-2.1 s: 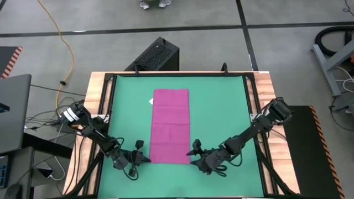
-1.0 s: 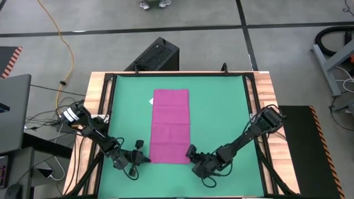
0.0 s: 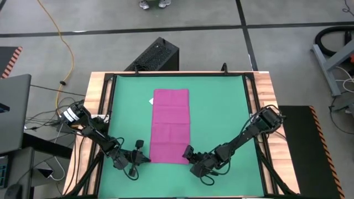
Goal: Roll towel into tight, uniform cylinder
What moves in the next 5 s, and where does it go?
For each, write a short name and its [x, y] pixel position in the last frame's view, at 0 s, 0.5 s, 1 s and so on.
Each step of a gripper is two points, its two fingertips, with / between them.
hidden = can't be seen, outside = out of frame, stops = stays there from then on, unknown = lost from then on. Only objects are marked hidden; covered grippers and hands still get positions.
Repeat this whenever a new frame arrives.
magenta towel: [170, 127] [170, 127] [170, 127] [170, 127] [170, 128] [171, 129] stops
robot's right gripper: [188, 161]/[183, 156] [187, 160]/[184, 156] [187, 157]/[186, 157] [187, 158]/[187, 158] [187, 161]/[187, 160] stops

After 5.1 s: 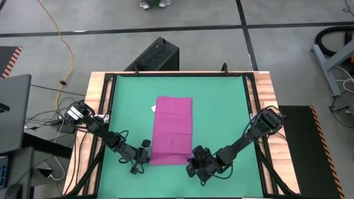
robot's right gripper: [188, 161]/[188, 161] [189, 161]/[189, 161] [189, 161]/[189, 161] [189, 160]/[189, 160] [189, 161]/[189, 161] [189, 162]/[189, 162] [189, 163]/[190, 162] [191, 162]/[193, 159] [189, 169]/[191, 160] [188, 169]/[188, 159] [191, 166]/[190, 157]

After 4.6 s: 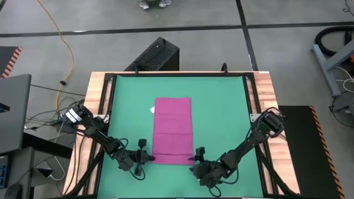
robot's left gripper: [154, 157]/[154, 157] [154, 157]/[154, 157] [154, 157]/[154, 157] [154, 158]/[154, 158] [155, 162]/[155, 162] [157, 159]/[157, 159] [156, 161]/[156, 161] [155, 163]/[155, 163] [151, 164]/[151, 164] [149, 165]/[149, 165] [154, 172]/[154, 172]
robot's right gripper: [189, 169]/[188, 159] [191, 165]/[191, 156] [193, 162]/[193, 153] [192, 160]/[192, 154] [191, 158]/[191, 158] [191, 159]/[191, 158] [190, 163]/[190, 162] [189, 160]/[190, 160] [190, 155]/[190, 155] [189, 153]/[189, 153] [188, 152]/[189, 152]

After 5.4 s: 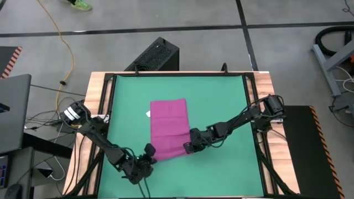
robot's left gripper: [158, 162]/[158, 162] [155, 156]/[155, 156] [153, 154]/[153, 154] [153, 154]/[153, 154] [152, 154]/[152, 154] [152, 153]/[152, 153] [151, 153]/[151, 153] [153, 152]/[153, 152] [158, 154]/[158, 154] [159, 151]/[159, 151] [157, 150]/[157, 150]
robot's right gripper: [188, 152]/[188, 152] [189, 152]/[189, 152] [188, 151]/[189, 151] [187, 151]/[189, 150] [191, 144]/[192, 142] [188, 156]/[188, 155] [186, 149]/[186, 149] stops

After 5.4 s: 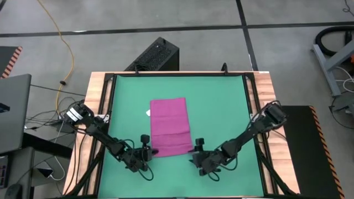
robot's left gripper: [156, 150]/[156, 150] [156, 150]/[156, 150] [156, 150]/[156, 150] [156, 150]/[156, 150] [155, 153]/[155, 153] [155, 157]/[154, 157] [150, 161]/[150, 161] [150, 161]/[150, 161] [155, 167]/[155, 167] [159, 164]/[159, 164] [158, 157]/[158, 157]
robot's right gripper: [189, 160]/[188, 152] [188, 154]/[187, 145] [192, 148]/[192, 139] [191, 146]/[191, 141] [190, 148]/[190, 147] [188, 153]/[188, 153] [188, 148]/[188, 148] [187, 145]/[188, 145] stops

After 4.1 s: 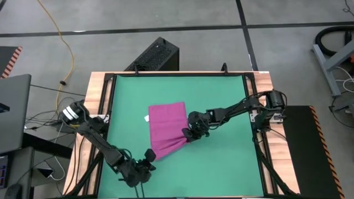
magenta towel: [168, 129] [168, 129] [168, 128] [168, 127] [168, 127] [168, 127] [168, 126] [168, 125] [168, 124] stops
robot's left gripper: [156, 168]/[156, 168] [158, 162]/[158, 162] [157, 155]/[157, 155] [156, 148]/[156, 148] [154, 153]/[154, 153] [156, 165]/[156, 165] [157, 155]/[157, 155] [156, 147]/[156, 147] [157, 144]/[157, 144] [156, 141]/[156, 142] [157, 141]/[157, 141]

